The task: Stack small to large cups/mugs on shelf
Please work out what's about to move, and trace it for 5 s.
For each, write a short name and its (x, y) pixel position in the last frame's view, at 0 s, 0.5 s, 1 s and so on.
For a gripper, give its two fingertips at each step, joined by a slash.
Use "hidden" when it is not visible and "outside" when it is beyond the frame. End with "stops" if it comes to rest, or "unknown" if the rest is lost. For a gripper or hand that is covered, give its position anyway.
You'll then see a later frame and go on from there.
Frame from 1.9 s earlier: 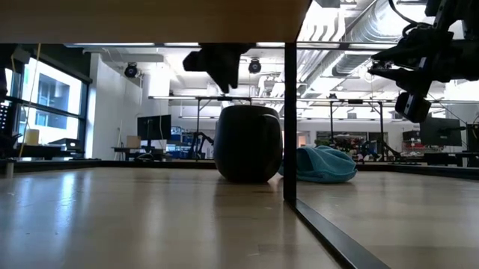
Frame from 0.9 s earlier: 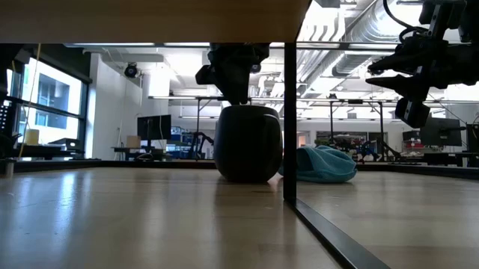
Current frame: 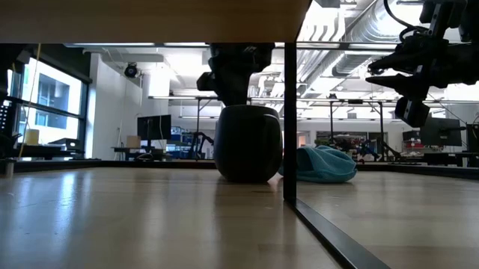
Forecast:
black rounded mug: (248, 143) (248, 143) (248, 143) (249, 143) (249, 143) (250, 143) (250, 143) (251, 143) (250, 141) (247, 138) (239, 125)
robot's left gripper: (240, 103)/(246, 99) (239, 106)/(245, 103) (241, 105)/(244, 103) (242, 104)/(244, 103) (242, 105)/(244, 104) (245, 104)/(247, 103) (244, 105)/(251, 101) (243, 110)/(249, 107) (245, 112)/(247, 111) (242, 113)/(242, 113) (233, 105)/(233, 105)

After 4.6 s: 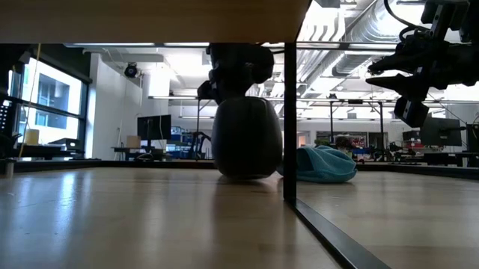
black rounded mug: (247, 137) (238, 123) (229, 109) (217, 85) (190, 47) hidden hidden hidden hidden hidden hidden
robot's left gripper: (240, 113)/(240, 113) (230, 104)/(230, 104) (226, 93)/(226, 93) (217, 67)/(217, 67) (190, 37)/(190, 37) outside outside outside outside outside outside

